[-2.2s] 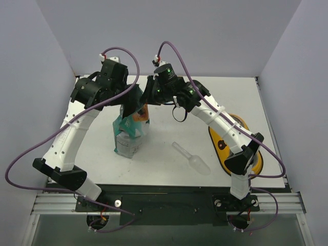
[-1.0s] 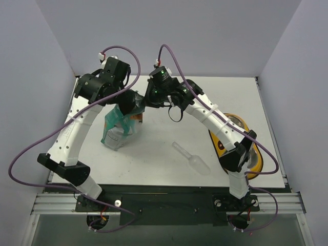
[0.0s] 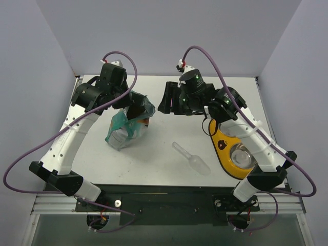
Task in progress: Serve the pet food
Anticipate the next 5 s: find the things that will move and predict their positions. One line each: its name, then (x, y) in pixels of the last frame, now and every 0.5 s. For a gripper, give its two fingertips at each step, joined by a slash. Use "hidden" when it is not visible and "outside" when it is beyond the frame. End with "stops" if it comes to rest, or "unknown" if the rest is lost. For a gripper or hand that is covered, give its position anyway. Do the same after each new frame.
green pet food bag: (130, 121) (130, 121) (131, 120) (126, 119) (122, 118) (120, 118) (121, 118) (121, 119) (122, 119) stops
robot's left gripper: (131, 102)/(131, 102) (133, 103)/(133, 103) (129, 102)/(129, 102) (108, 94)/(108, 94) (108, 96)/(113, 95) (107, 99)/(115, 97) (113, 101)/(113, 101) (116, 102)/(116, 102) (117, 104)/(117, 104) (117, 106)/(117, 106) (119, 106)/(119, 106)
robot's right gripper: (160, 109)/(168, 109) (152, 112)/(153, 112) (146, 102)/(146, 102) (133, 91)/(133, 91) (135, 93)/(135, 93) (134, 94)/(134, 94) (159, 114)/(172, 112) (187, 140)/(192, 140) (178, 141)/(182, 143) (179, 145)/(182, 148) (177, 143)/(180, 146)

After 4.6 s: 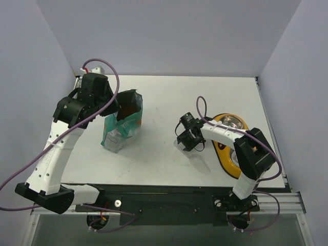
clear plastic scoop: (194, 159) (191, 155) (186, 150) (186, 149) (186, 148) (180, 143) (172, 136) (174, 135) (182, 134) (187, 136) (183, 138)
robot's right gripper: (179, 145)/(183, 148) (176, 142)/(179, 146) (171, 148)/(177, 148) (174, 140)/(178, 142) (173, 147)/(177, 150) (174, 149)/(174, 149) (170, 142)/(170, 142) (173, 142)/(173, 142) (180, 141)/(180, 141) (187, 144)/(189, 146) (190, 144)/(197, 145)

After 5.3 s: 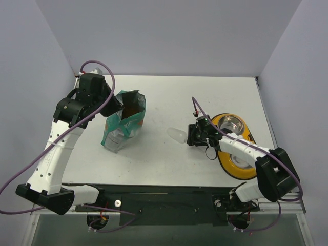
clear plastic scoop: (183, 138) (176, 137) (169, 136) (166, 131) (171, 129) (174, 130) (177, 132) (163, 132) (163, 131) (170, 130) (175, 130)
robot's left gripper: (123, 107)/(123, 107) (123, 107)/(123, 107) (123, 107)/(123, 107) (122, 106)/(122, 106) (123, 107)/(123, 107) (123, 107)/(123, 107) (126, 108)/(126, 108) (126, 108)/(126, 108) (128, 106)/(128, 106) (129, 106)/(129, 106) (130, 106)/(130, 106)
robot's right gripper: (189, 142)/(194, 142) (187, 146)/(190, 146) (175, 142)/(175, 142) (156, 136)/(156, 136) (167, 134)/(168, 135) (170, 136)/(170, 136) (174, 139)/(174, 139) (163, 141)/(163, 141) (156, 137)/(156, 137) (166, 135)/(167, 136) (170, 138)/(173, 140)

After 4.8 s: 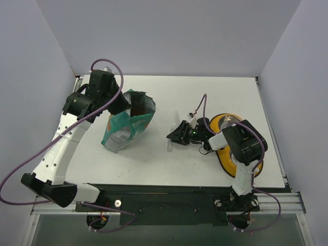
clear plastic scoop: (173, 130) (176, 130) (177, 130) hidden (178, 131) (179, 131) (182, 134) (187, 138) (184, 137) (185, 138) (190, 144)
robot's left gripper: (130, 106)/(130, 106) (131, 106)/(131, 106) (128, 106)/(128, 106) (121, 107)/(121, 107) (119, 107)/(119, 107) (117, 106)/(117, 106) (119, 105)/(119, 105) (121, 107)/(121, 107) (123, 108)/(123, 108) (123, 108)/(123, 108) (128, 108)/(128, 108)
robot's right gripper: (168, 137)/(170, 139) (177, 141)/(182, 144) (173, 133)/(185, 136) (167, 133)/(181, 135) (167, 133)/(180, 134) (169, 139)/(178, 140) (178, 135)/(180, 136) (181, 147)/(183, 148) (179, 145)/(184, 145) (181, 144)/(183, 145) (185, 153)/(188, 153)

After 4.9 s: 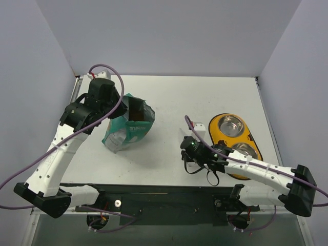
green pet food bag: (129, 124) (133, 128) (135, 133) (135, 131) (136, 130) (135, 129) (136, 129) (144, 138) (138, 138) (133, 136) (133, 135)
clear plastic scoop: (189, 145) (200, 138) (179, 138) (166, 128) (153, 118) (151, 117) (153, 120) (169, 132) hidden hidden (153, 124)
robot's left gripper: (126, 108)/(126, 108) (137, 114)/(137, 114) (146, 120)/(146, 120) (144, 121)/(144, 121) (138, 115)/(138, 115) (131, 106)/(134, 106) (140, 105)/(140, 105) (167, 126)/(167, 126) (156, 126)/(156, 126) (144, 115)/(144, 115) (140, 114)/(140, 114)
robot's right gripper: (183, 152)/(186, 152) (201, 149)/(204, 149) (184, 147)/(187, 146) (169, 127)/(172, 127) (153, 120)/(155, 120) (148, 120)/(151, 120) (155, 125)/(157, 125) (176, 141)/(178, 141) (154, 141)/(156, 141) (142, 127)/(143, 127) (152, 125)/(153, 127)

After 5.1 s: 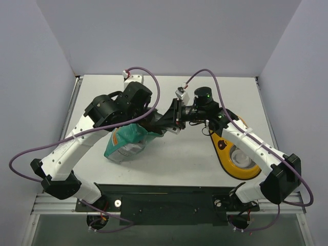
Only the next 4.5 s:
clear plastic scoop: (155, 123) (158, 126) (160, 128) hidden hidden (154, 126) (155, 123) (156, 123) (158, 124) (160, 125)
robot's left gripper: (139, 115)/(139, 115) (139, 115)/(139, 115) (148, 118)/(148, 118) (173, 131)/(173, 131) (162, 125)/(162, 125) (150, 115)/(150, 115) (138, 112)/(138, 112) (135, 111)/(135, 111) stops
robot's right gripper: (156, 125)/(157, 126) (163, 128)/(164, 129) (172, 134)/(173, 135) (168, 144)/(170, 145) (151, 134)/(152, 135) (153, 127)/(154, 128) (159, 126)/(159, 128) (161, 127)/(162, 128) (165, 131)/(165, 132) (169, 132)/(169, 133)

